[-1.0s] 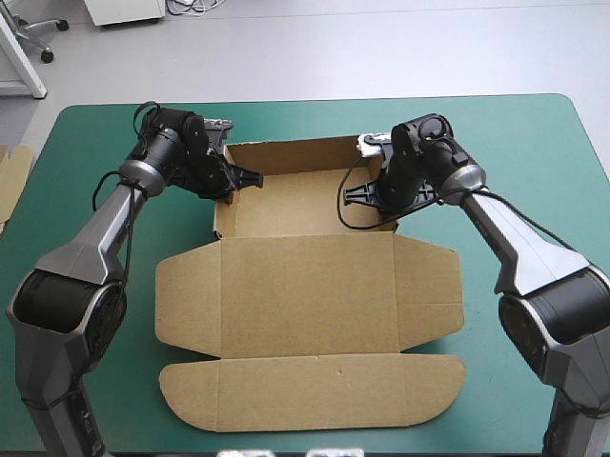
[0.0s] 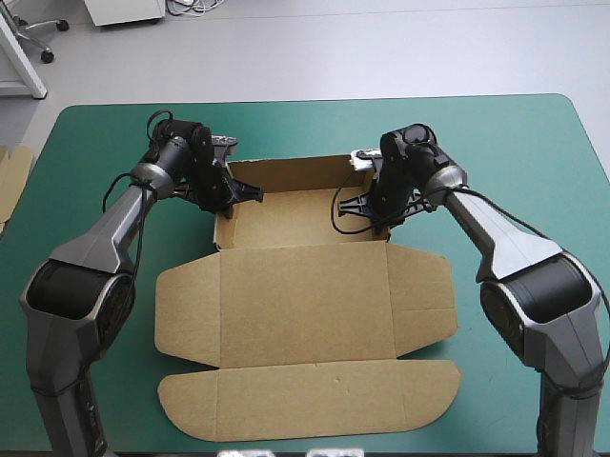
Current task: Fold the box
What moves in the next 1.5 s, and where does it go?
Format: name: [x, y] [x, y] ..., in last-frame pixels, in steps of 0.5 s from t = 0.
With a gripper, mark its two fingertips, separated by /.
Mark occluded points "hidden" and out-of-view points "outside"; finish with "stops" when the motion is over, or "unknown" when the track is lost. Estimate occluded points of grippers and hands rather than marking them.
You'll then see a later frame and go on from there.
brown cardboard box: [305, 302] [307, 303] [318, 303] [318, 303]
left gripper: [224, 217]/[230, 218] [213, 220]/[238, 225] [211, 208]/[253, 213] [198, 154]/[243, 159]
right gripper: [376, 232]/[383, 230] [367, 235]/[391, 230] [358, 226]/[401, 217] [369, 179]/[418, 168]

